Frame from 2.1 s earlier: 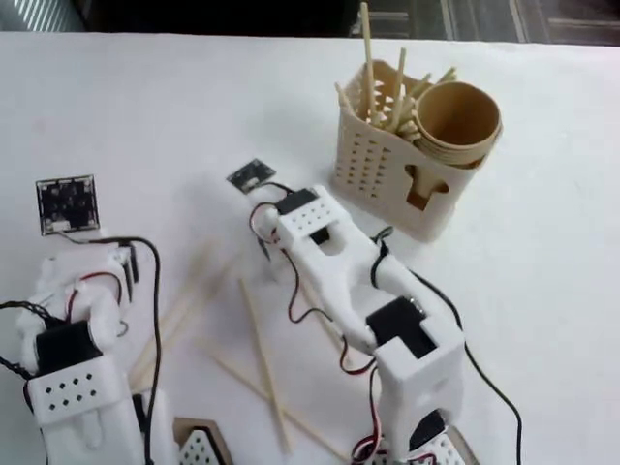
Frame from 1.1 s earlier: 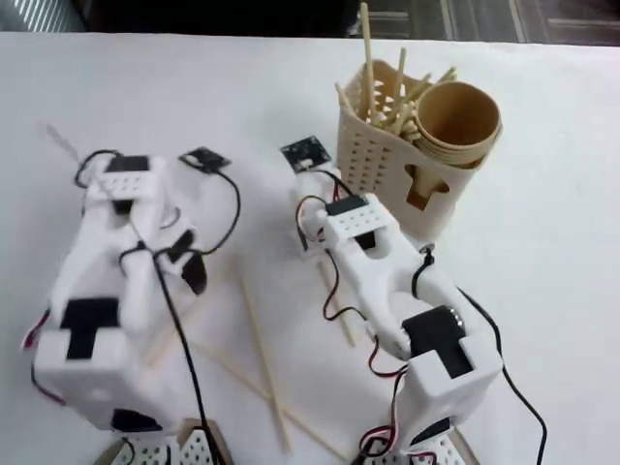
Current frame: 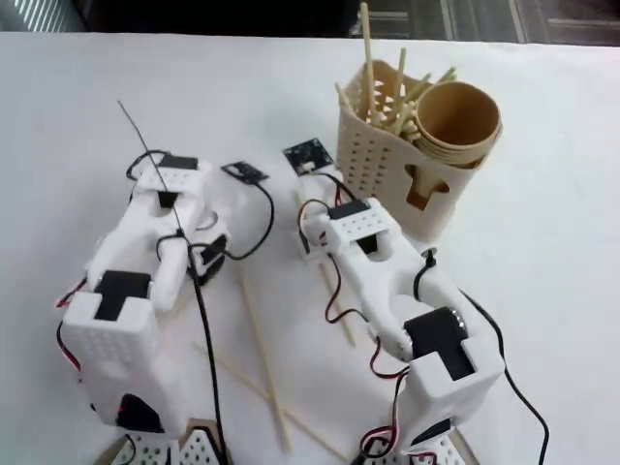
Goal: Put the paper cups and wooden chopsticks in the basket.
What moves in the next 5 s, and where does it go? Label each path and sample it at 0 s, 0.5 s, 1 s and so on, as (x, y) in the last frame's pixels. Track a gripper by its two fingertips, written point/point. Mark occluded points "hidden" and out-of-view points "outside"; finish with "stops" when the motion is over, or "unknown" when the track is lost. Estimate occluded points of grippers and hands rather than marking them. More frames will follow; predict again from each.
wooden chopstick: (325, 268) (323, 261) (308, 199) (360, 114) (391, 64) hidden (387, 141) stops
wooden chopstick: (177, 306) (152, 267) (126, 250) hidden hidden hidden (220, 96) (296, 63) hidden hidden (359, 134)
wooden chopstick: (182, 309) (157, 270) (130, 252) hidden hidden hidden (227, 97) (303, 65) hidden hidden (369, 136)
wooden chopstick: (371, 85) (371, 85) (371, 85) (371, 85) (373, 87) (376, 90) (376, 90) (376, 90) (376, 91) (378, 104) (380, 120)
left gripper: (192, 278)/(201, 284) (171, 240)/(181, 246) (139, 226)/(148, 232) (128, 237)/(138, 243) (124, 231)/(134, 236) (152, 164)/(166, 171) (220, 56)/(241, 65) (299, 2)/(320, 7) (359, 8)/(383, 15) (322, 37)/(366, 58) (200, 63)/(252, 75)
right gripper: (316, 259)/(325, 255) (313, 247)/(323, 243) (294, 180)/(305, 176) (353, 68)/(364, 66) (390, 13)/(406, 11) (368, 93)/(389, 90) (319, 221)/(331, 218) (318, 232)/(328, 229) (317, 237)/(327, 233) (317, 238)/(327, 234) (317, 242)/(327, 238)

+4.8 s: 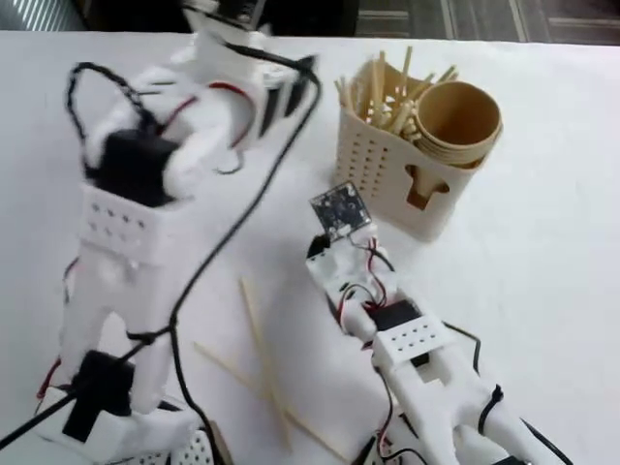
wooden chopstick: (265, 365) (265, 365) (265, 365) (265, 365) (265, 365) (265, 365) (273, 360) (283, 300) (316, 198) (347, 158) (377, 119)
wooden chopstick: (272, 401) (272, 401) (272, 401) (272, 401) (272, 401) (272, 401) (284, 380) (293, 328) (321, 222) (349, 177) (377, 132)
left gripper: (260, 46)/(311, 63) (111, 88)/(165, 92) (34, 172)/(77, 167) (50, 223)/(85, 217) (66, 273)/(93, 266) (66, 273)/(93, 266) (66, 273)/(93, 266) (68, 276)/(95, 269) (71, 277)/(98, 271) (78, 279)/(105, 273) (86, 280)/(112, 276)
right gripper: (317, 238)/(327, 234) (317, 247)/(327, 243) (279, 327)/(298, 310) (263, 358)/(294, 317) (247, 389)/(290, 324) (242, 388)/(270, 347) (254, 359)/(263, 351) (266, 301)/(277, 293) (297, 187)/(312, 180) (336, 126)/(351, 122) (375, 66)/(391, 64)

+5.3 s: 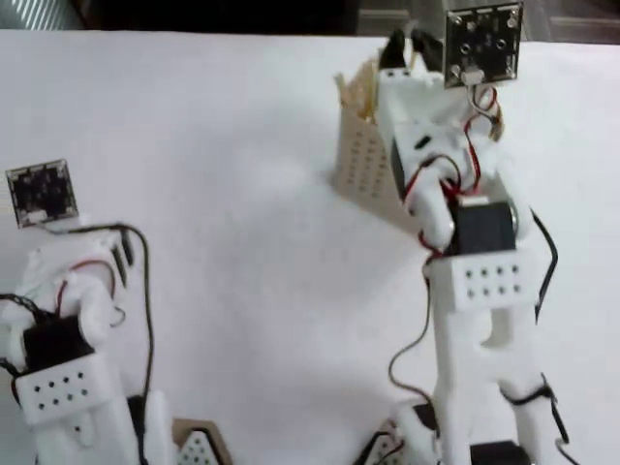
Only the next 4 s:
wooden chopstick: (395, 95) (389, 108) (382, 121) (377, 132) stops
wooden chopstick: (393, 105) (389, 117) (384, 129) (381, 139) stops
left gripper: (90, 281)/(116, 277) (106, 273)/(127, 272) (122, 266)/(137, 267) (136, 266)/(147, 269) (142, 300)/(152, 302) (137, 329)/(147, 330) stops
right gripper: (398, 30)/(415, 29) (395, 106)/(409, 105) (393, 182)/(404, 181) (391, 252)/(400, 251) (391, 293)/(401, 292) (390, 319)/(401, 318) stops

